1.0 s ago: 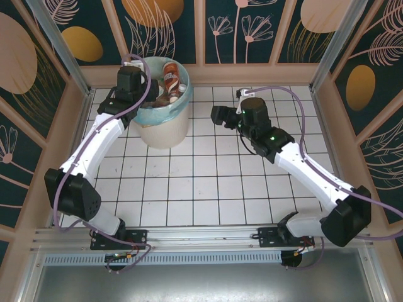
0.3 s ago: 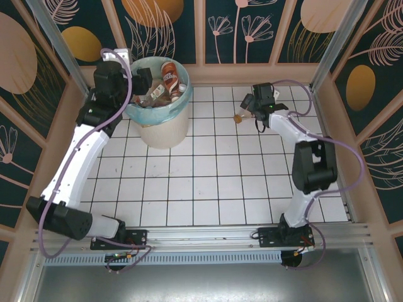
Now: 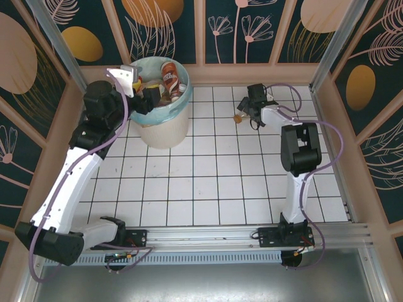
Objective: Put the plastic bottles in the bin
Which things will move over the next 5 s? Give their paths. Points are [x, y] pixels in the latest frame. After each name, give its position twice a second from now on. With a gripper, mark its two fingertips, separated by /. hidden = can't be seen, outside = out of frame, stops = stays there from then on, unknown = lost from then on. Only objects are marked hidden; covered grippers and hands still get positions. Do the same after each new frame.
clear bottle with orange label: [253, 109] [254, 108] [247, 108] [230, 114] [214, 121] [198, 121] [181, 94] [147, 72] [143, 70] hidden hidden
robot's left gripper: [140, 81]/[157, 85] [142, 84]/[159, 90] [157, 86]/[171, 93] [192, 102]/[199, 112] [198, 102]/[202, 113] [201, 105]/[205, 113] [183, 83]/[192, 86] [115, 38]/[131, 36] [133, 46]/[148, 47] [136, 47]/[151, 50] [137, 53]/[152, 57]
robot's right gripper: [245, 107]/[261, 117] [246, 109]/[255, 116] [238, 109]/[247, 114] [207, 124]/[212, 117] [198, 133]/[201, 122] [194, 136]/[197, 125] [197, 122]/[209, 108] [209, 113]/[225, 103] [214, 116]/[231, 109] stops

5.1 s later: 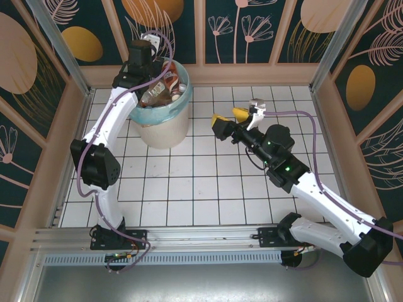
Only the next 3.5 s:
robot's left gripper: [137, 54]/[154, 59] [133, 46]/[153, 50] [137, 46]/[151, 48] [146, 65]/[158, 67] [124, 49]/[143, 49] [95, 138]/[116, 129] [106, 150]/[126, 144] [103, 144]/[125, 139]
robot's right gripper: [215, 116]/[233, 110] [213, 116]/[231, 111] [213, 116]/[231, 112] [212, 115]/[230, 113] [218, 108]/[237, 108] [265, 118]/[288, 122] [271, 133]/[293, 136] [272, 144]/[293, 147]

